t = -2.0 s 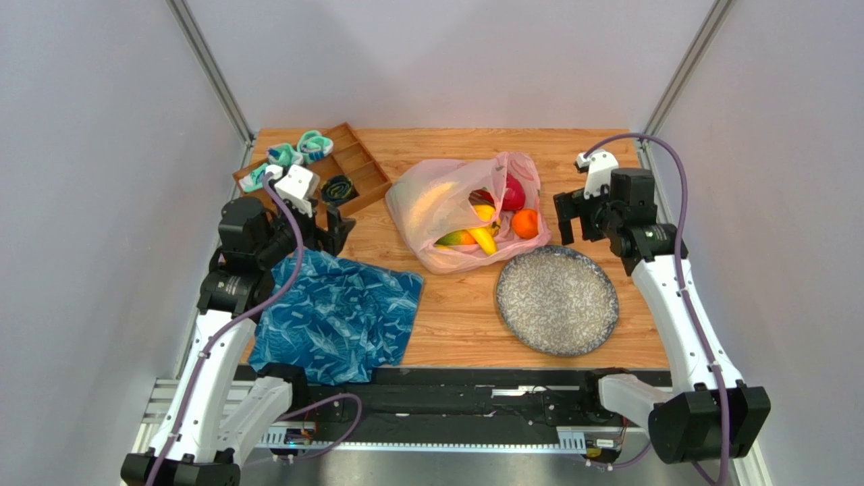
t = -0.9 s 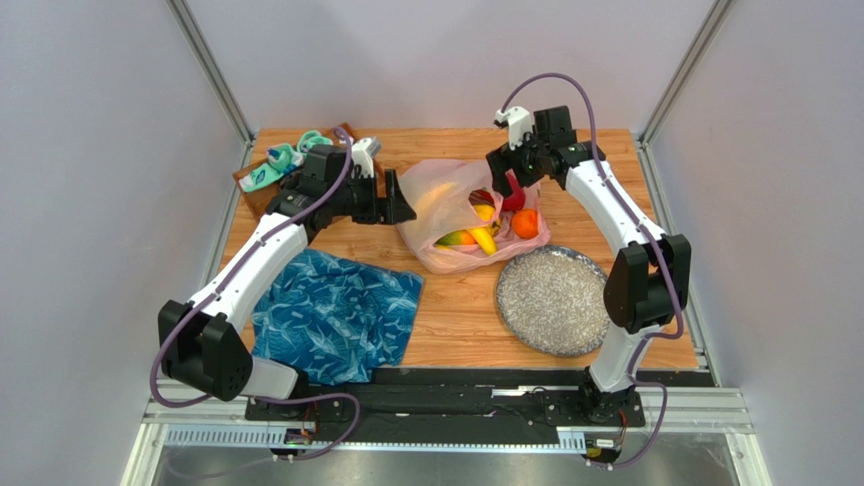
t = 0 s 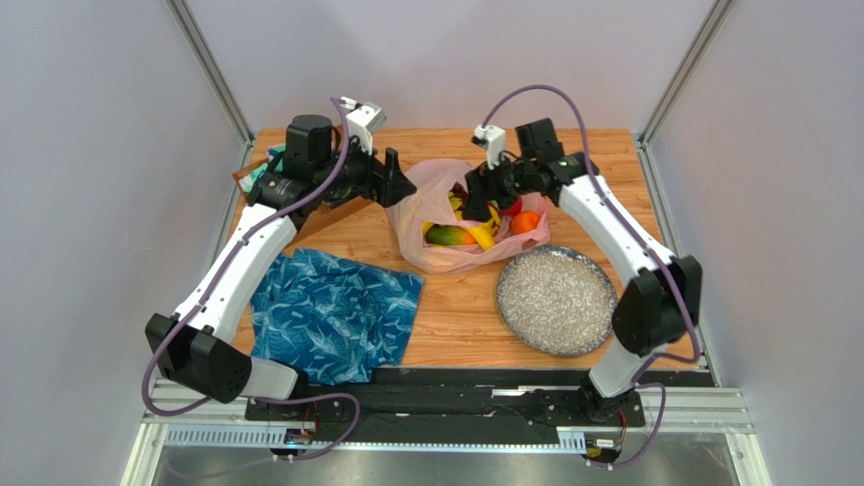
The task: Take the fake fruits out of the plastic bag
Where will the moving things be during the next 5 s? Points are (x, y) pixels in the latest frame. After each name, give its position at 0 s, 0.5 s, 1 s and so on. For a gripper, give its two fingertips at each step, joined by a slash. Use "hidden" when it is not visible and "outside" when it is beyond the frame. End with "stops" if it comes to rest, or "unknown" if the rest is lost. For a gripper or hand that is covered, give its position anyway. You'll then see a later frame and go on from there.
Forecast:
orange: (525, 224) (525, 224) (524, 223) (528, 230) (531, 232) hidden (531, 229) (530, 231) (529, 231) hidden (582, 286)
dark purple grapes: (460, 200) (468, 202) (470, 203) (470, 203) (467, 204) (474, 200) stops
robot's right gripper: (463, 216)/(484, 199) (498, 240)/(511, 229) (520, 204)/(532, 195) (517, 222)/(539, 205) (521, 240)/(540, 225) (523, 220)/(546, 201) (518, 216)/(535, 196) (525, 239)/(541, 217) (519, 221)/(535, 202) (564, 248)/(589, 237) (563, 291)/(594, 277)

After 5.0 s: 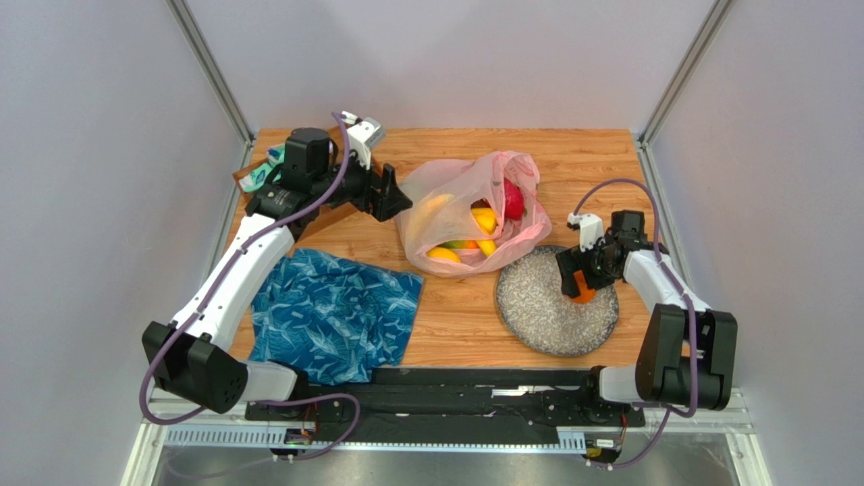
red dragon fruit: (509, 200) (509, 200) (509, 201) (506, 192) (505, 195) (510, 200) (531, 187) (567, 228) (534, 288) (524, 269) (547, 325)
robot's right gripper: (563, 291)/(594, 277) (547, 182)/(564, 171) (510, 194)/(521, 185) (497, 186)/(515, 163) (493, 205)/(509, 183) (501, 208)/(515, 188) (528, 195)/(549, 174) (572, 255)/(598, 231) (547, 304)/(559, 277) (536, 282)/(549, 253) (565, 347)/(578, 316)

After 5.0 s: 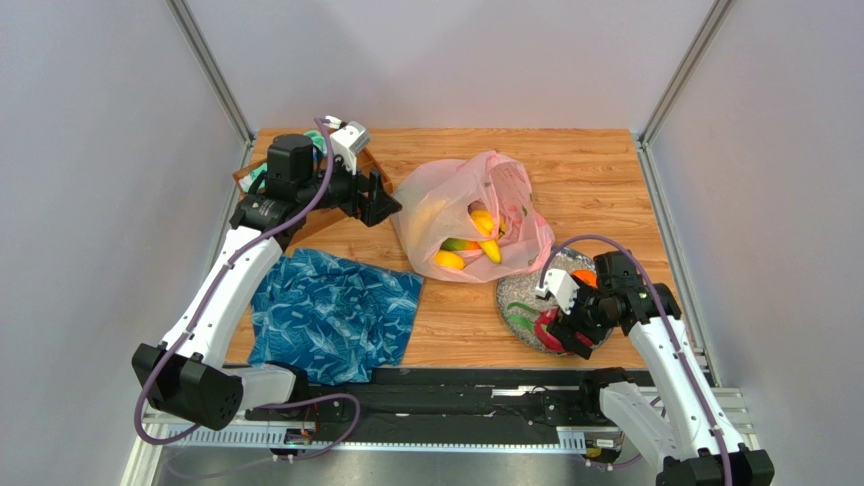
red dragon fruit: (548, 327) (571, 319) stops
robot's left gripper: (376, 187)/(401, 205) (384, 182)/(409, 201) (394, 188)/(417, 209) (416, 198)/(429, 235) (462, 200)/(465, 241) (476, 194)/(479, 230) (453, 182)/(463, 221) (457, 188)/(465, 226) (459, 189)/(463, 232) (466, 183)/(473, 223) (463, 193)/(463, 193)
robot's right gripper: (565, 347)/(578, 316) (574, 322)/(588, 281) (497, 209)/(520, 193) (479, 182)/(481, 181) (461, 165)/(461, 165) (464, 161)/(469, 165) (483, 206)/(500, 213) (489, 208)/(496, 209) (470, 167)/(470, 167) (442, 166)/(442, 166) (443, 163)/(443, 163)

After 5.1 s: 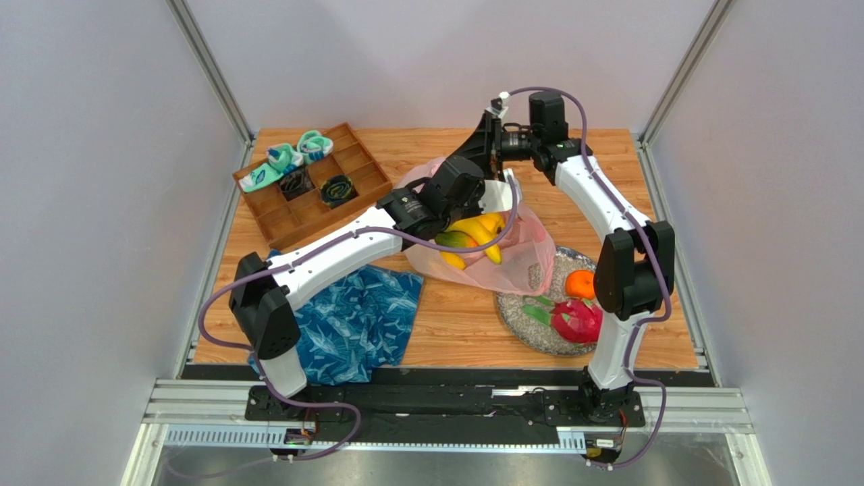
pink plastic bag: (477, 224) (471, 231) (468, 229) (461, 227) (458, 228) (462, 229) stops
banana bunch: hidden (444, 212) (443, 212) (441, 213) (442, 215) (446, 215) (496, 189) (570, 202) (572, 238) (571, 256) (575, 272)
dark purple grapes: hidden (459, 208) (456, 200) (451, 193) (450, 195) (447, 198) hidden (444, 211) stops
robot's left gripper: (456, 191)/(456, 191) (443, 180)/(443, 180) (443, 181)/(443, 181) (436, 182)/(436, 182) (437, 183)/(437, 183) (430, 178)/(430, 178) (434, 171)/(434, 171) (434, 176)/(434, 176) (433, 185)/(433, 185) (423, 190)/(423, 190) (424, 197)/(424, 197)
robot's right gripper: (448, 159)/(452, 171) (494, 186)/(503, 182) (476, 211)/(480, 198) (451, 215)/(455, 193) (444, 210)/(447, 197) (463, 209)/(465, 202) (516, 195)/(523, 189) (605, 217)/(614, 216) (597, 247)/(605, 245) (592, 279)/(608, 271) (568, 247)/(596, 227)

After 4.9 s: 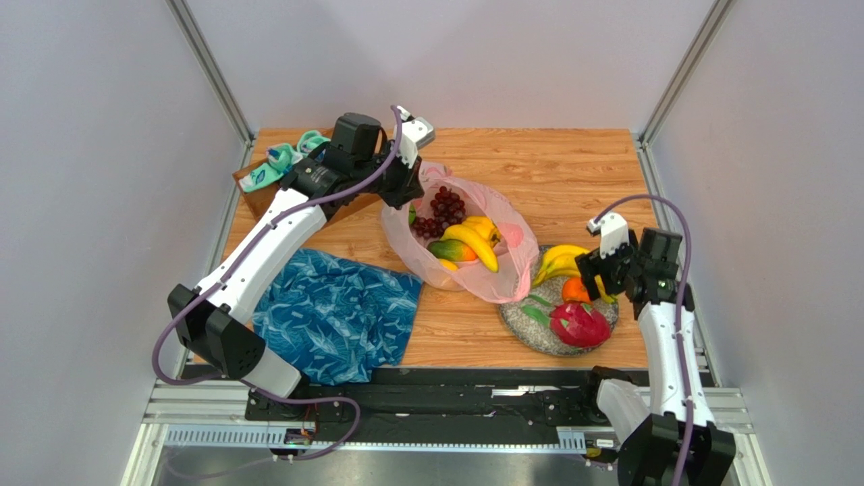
single banana: (474, 243) (474, 243) (471, 242) (470, 236) (470, 234) (470, 234) (469, 233) (467, 230) (463, 225) (490, 227) (539, 269)
robot's left gripper: (424, 193)/(424, 193) (424, 206)/(424, 206) (427, 218)/(427, 218) (430, 214)/(430, 214) (432, 214)/(432, 214) (433, 214)/(433, 214) (434, 214)/(434, 214) (437, 209)/(437, 209) (437, 209)/(437, 209) (434, 207)/(434, 207) (429, 199)/(429, 199)
robot's right gripper: (581, 280)/(612, 264) (492, 229)/(500, 215) (474, 245)/(484, 224) (477, 222)/(482, 212) (475, 242)/(485, 220) (478, 239)/(489, 218) (480, 238)/(493, 217) (485, 252)/(495, 234) (486, 242)/(491, 234) (521, 218)/(526, 206) (581, 275)/(579, 262)

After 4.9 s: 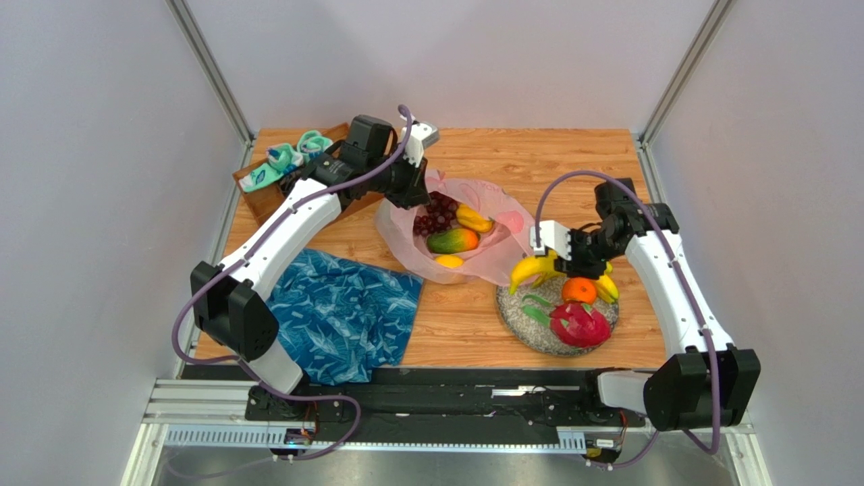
pink plastic bag: (456, 231) (456, 231) (452, 228) (452, 227) (452, 226) (447, 222) stops
single banana: (536, 269) (547, 269) (528, 265) (526, 281) stops
yellow bell pepper: (473, 219) (473, 219) (471, 220) (471, 220) hidden (470, 217) (474, 214) (481, 183) (515, 278) (532, 320) (535, 326)
robot's left gripper: (429, 200)/(429, 200) (420, 193)/(420, 193) (405, 183)/(405, 183) (405, 182)/(405, 182) (414, 175)/(414, 175) (417, 178)/(417, 178) (418, 180)/(418, 180) (415, 178)/(415, 178) (418, 177)/(418, 177) (418, 178)/(418, 178) (414, 184)/(414, 184)
robot's right gripper: (569, 275)/(569, 262) (583, 258)/(578, 247) (560, 252)/(555, 242) (556, 263)/(538, 231) (496, 248)/(490, 226) (454, 226)/(457, 203) (468, 215)/(470, 190) (472, 191)/(478, 167) (511, 294)/(511, 270) (531, 338)/(530, 314) (519, 307)/(521, 269)

